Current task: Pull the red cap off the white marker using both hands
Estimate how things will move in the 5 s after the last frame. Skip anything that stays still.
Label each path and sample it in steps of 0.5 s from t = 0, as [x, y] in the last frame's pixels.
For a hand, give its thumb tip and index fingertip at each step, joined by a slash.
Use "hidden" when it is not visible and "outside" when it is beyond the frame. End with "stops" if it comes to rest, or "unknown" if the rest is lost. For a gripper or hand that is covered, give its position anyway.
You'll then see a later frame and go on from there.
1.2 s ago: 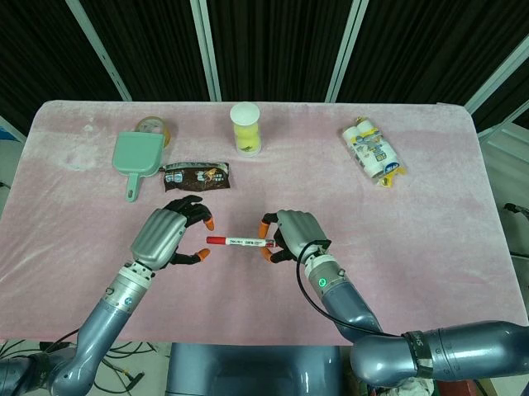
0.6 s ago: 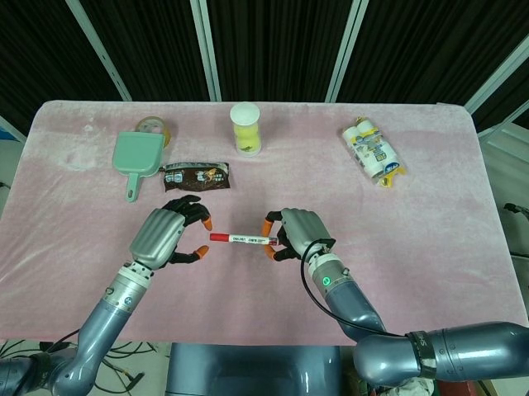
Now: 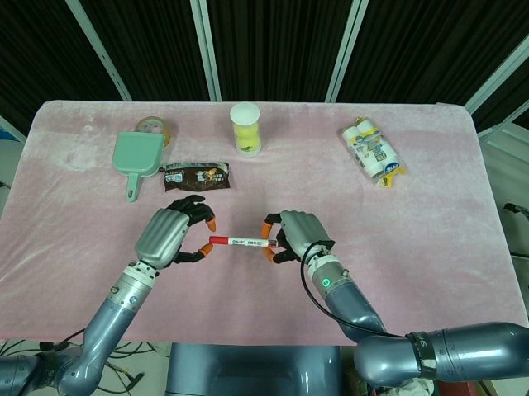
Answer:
red marker cap: [218, 240] [217, 240] [217, 239] [213, 238] [209, 237] [184, 232] [169, 230] stops
white marker: [247, 242] [246, 243] [246, 243] [252, 241] [261, 240] [290, 233] [304, 235] [300, 243] [305, 245] [308, 250] [309, 252]
left robot hand: [212, 245]/[214, 230] [215, 244]/[216, 234] [215, 243]/[217, 234] [211, 242]/[213, 233] [207, 241]/[208, 232] [182, 236]/[183, 227] [169, 243]/[171, 219] [171, 254]/[173, 203] [164, 250]/[165, 193] [150, 256]/[150, 196] [114, 268]/[108, 209]
right robot hand: [265, 248]/[264, 238] [263, 248]/[263, 239] [262, 249]/[262, 240] [269, 248]/[269, 239] [278, 246]/[278, 237] [305, 239]/[305, 231] [318, 242]/[318, 234] [315, 249]/[315, 241] [317, 251]/[317, 243] [323, 254]/[325, 219] [364, 270]/[370, 217]

